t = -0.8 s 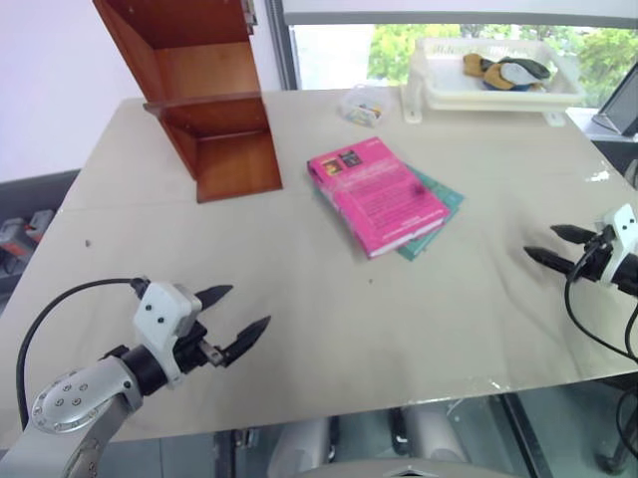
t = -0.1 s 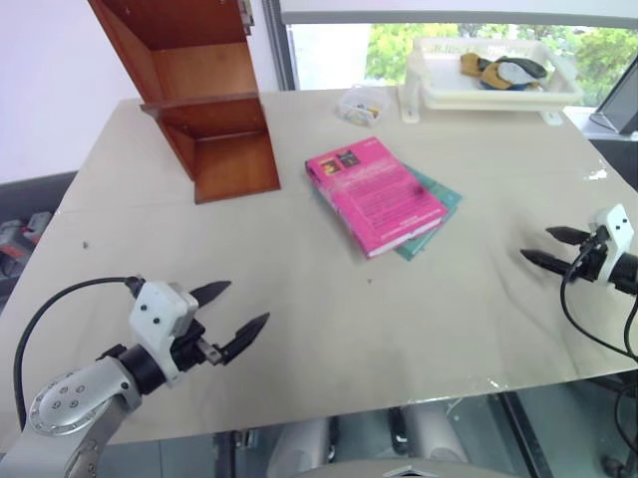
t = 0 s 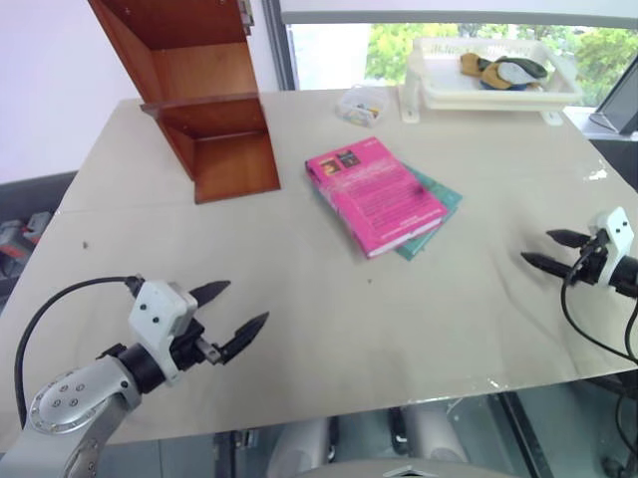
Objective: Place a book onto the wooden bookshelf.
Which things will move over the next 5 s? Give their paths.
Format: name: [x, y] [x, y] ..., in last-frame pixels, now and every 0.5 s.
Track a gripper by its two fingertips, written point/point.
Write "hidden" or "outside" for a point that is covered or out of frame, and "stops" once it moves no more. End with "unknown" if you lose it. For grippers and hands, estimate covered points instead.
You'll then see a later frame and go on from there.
pink hardcover book: [376, 195] [376, 195] [376, 195] [381, 194] [386, 193] [391, 192] [414, 167] [476, 70] [359, 6] [221, 63] [216, 78]
left gripper: [230, 282]/[269, 312] [234, 272]/[270, 303] [268, 245]/[301, 261] [314, 220]/[333, 241] [361, 194]/[365, 220] [369, 193]/[370, 212] [387, 176]/[383, 185] [448, 96]/[431, 82] [342, 23]/[337, 8] [209, 77]/[207, 58] [189, 99]/[186, 76]
right gripper: [545, 232]/[520, 254] [553, 234]/[526, 256] [555, 238]/[531, 265] [553, 253]/[538, 293] [551, 269]/[545, 322] [561, 266]/[558, 323] [592, 253]/[584, 303] outside outside outside outside

